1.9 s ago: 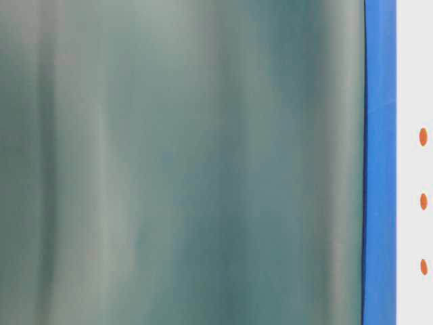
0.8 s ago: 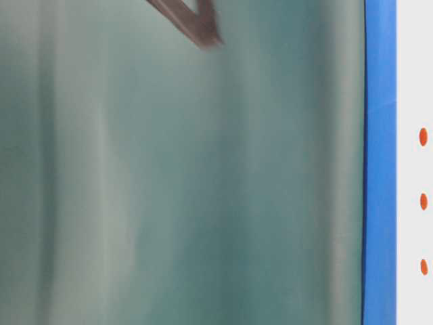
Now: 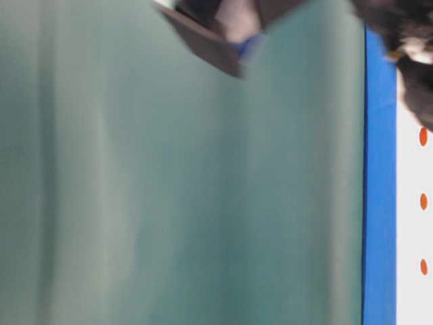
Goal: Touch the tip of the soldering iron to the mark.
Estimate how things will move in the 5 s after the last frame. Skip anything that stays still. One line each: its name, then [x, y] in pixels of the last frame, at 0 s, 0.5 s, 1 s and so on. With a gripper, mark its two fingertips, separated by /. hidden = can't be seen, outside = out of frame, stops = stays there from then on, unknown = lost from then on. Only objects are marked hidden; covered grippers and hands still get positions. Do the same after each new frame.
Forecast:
red-handled soldering iron: hidden hidden hidden hidden hidden [311, 190] [317, 171] [324, 153] [329, 137] stops
black robot gripper: outside outside outside outside outside [325, 161]/[318, 154] [329, 144]/[322, 139] [333, 126]/[327, 123] [337, 111]/[330, 110] stops

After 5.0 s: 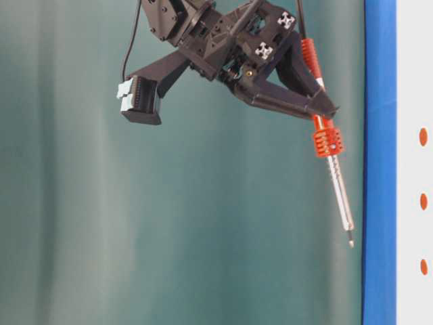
red-handled soldering iron: [327, 139] [381, 157] [392, 159] [393, 159] [393, 159] [384, 160] [313, 167] [271, 147] [271, 115] [270, 87] [271, 87]
black robot gripper: [335, 112]/[329, 111] [388, 133]/[382, 131] [400, 133]/[394, 131] [401, 133]/[394, 131] [401, 133]/[394, 131] [392, 135]/[385, 133] [323, 142]/[317, 139] [282, 122]/[276, 118] [282, 88]/[276, 85] [282, 60]/[276, 58] [283, 60]/[277, 58]

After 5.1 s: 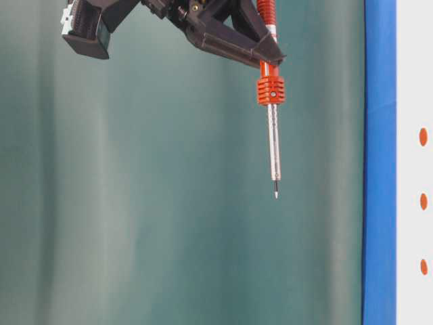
red-handled soldering iron: [271, 87] [320, 90] [376, 95] [392, 96] [399, 96] [399, 95] [388, 98] [341, 108] [245, 118] [251, 97] [265, 42]
black robot gripper: [283, 60]/[277, 58] [329, 63]/[323, 61] [385, 68]/[379, 67] [401, 69]/[395, 67] [409, 68]/[402, 66] [409, 67]/[403, 66] [398, 70]/[391, 68] [352, 80]/[345, 77] [258, 91]/[252, 88] [263, 70]/[257, 68] [273, 14]/[267, 12]

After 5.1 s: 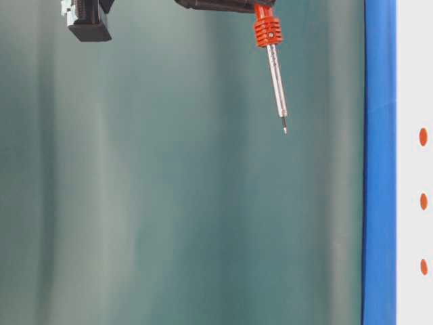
red-handled soldering iron: [267, 30] [267, 30] [323, 34] [376, 35] [393, 33] [394, 32] [394, 32] [360, 39] [273, 55] [286, 50] [299, 44]
black robot gripper: [275, 2]/[269, 1] [275, 2]/[269, 1] [331, 5]/[324, 3] [384, 4]/[378, 3] [401, 2]/[394, 1] [403, 1]/[396, 1] [403, 1]/[396, 1] [369, 8]/[363, 7] [284, 25]/[278, 24] outside outside

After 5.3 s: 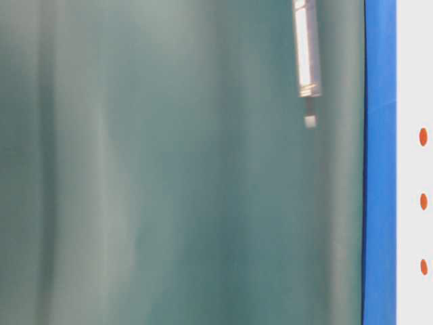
red-handled soldering iron: [306, 41] [346, 47] [349, 192] hidden hidden hidden hidden hidden hidden hidden hidden
black robot gripper: outside outside [378, 148]/[365, 142] outside outside outside outside outside [421, 188]/[416, 180] [373, 176]/[369, 170] [273, 108]/[264, 108]

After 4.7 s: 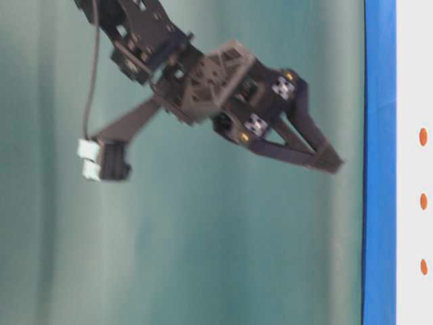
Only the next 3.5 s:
black robot gripper: [340, 167]/[336, 163] [273, 108]/[264, 108] outside outside outside outside outside outside

